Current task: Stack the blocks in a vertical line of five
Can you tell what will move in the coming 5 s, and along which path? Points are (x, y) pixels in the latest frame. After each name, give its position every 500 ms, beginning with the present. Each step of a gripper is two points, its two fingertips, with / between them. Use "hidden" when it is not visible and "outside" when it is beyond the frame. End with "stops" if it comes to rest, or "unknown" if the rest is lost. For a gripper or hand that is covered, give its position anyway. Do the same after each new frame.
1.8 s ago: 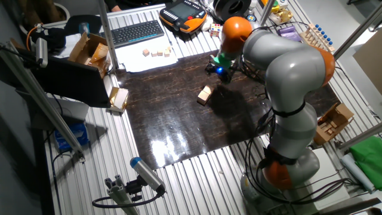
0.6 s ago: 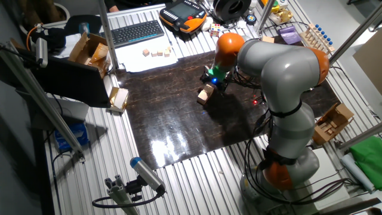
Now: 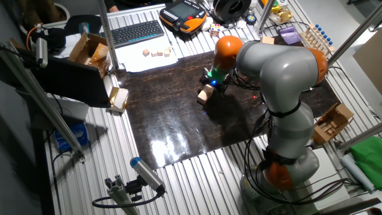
wooden block: (208, 91) (208, 91) (210, 92) (211, 88) (216, 80) (224, 72) (231, 65) (233, 63) (233, 62) (233, 58) (231, 57)
gripper: (203, 86)/(216, 92) (203, 87)/(216, 94) (205, 89)/(213, 94) (206, 86)/(214, 90) (210, 79)/(218, 83) (217, 72)/(226, 76) (225, 66)/(233, 70) (226, 63)/(235, 67) (226, 63)/(235, 67) (227, 57)/(235, 61) (225, 56)/(233, 61)

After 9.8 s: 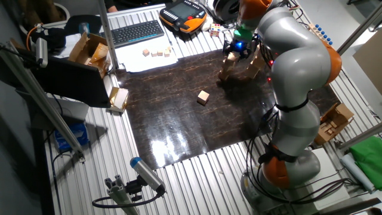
gripper: (225, 57)/(236, 60) (226, 63)/(233, 66) (226, 72)/(226, 72) (225, 73)/(225, 73) (225, 73)/(225, 73) (220, 73)/(221, 73) (207, 74)/(214, 76) (198, 79)/(213, 83) (196, 84)/(210, 89) (195, 88)/(210, 93) (196, 90)/(210, 95)

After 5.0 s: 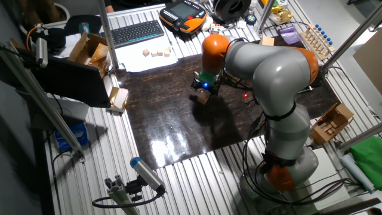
wooden block: (203, 97) (203, 98) (202, 98) (201, 97) (202, 93) (207, 85) (212, 77) (215, 72) (216, 72) (219, 66) (226, 58)
gripper: (195, 90)/(210, 95) (195, 91)/(209, 97) (194, 92)/(207, 98) (196, 94)/(204, 97) (197, 91)/(206, 93) (202, 81)/(212, 83) (209, 74)/(218, 76) (209, 71)/(219, 72) (209, 71)/(219, 72) (213, 64)/(223, 65) (218, 57)/(228, 57)

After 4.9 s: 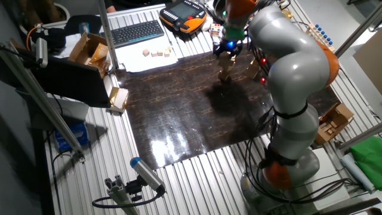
wooden block: (224, 59) (230, 53) stops
gripper: (217, 58)/(227, 59) (222, 54)/(232, 53) (226, 52)/(235, 50) stops

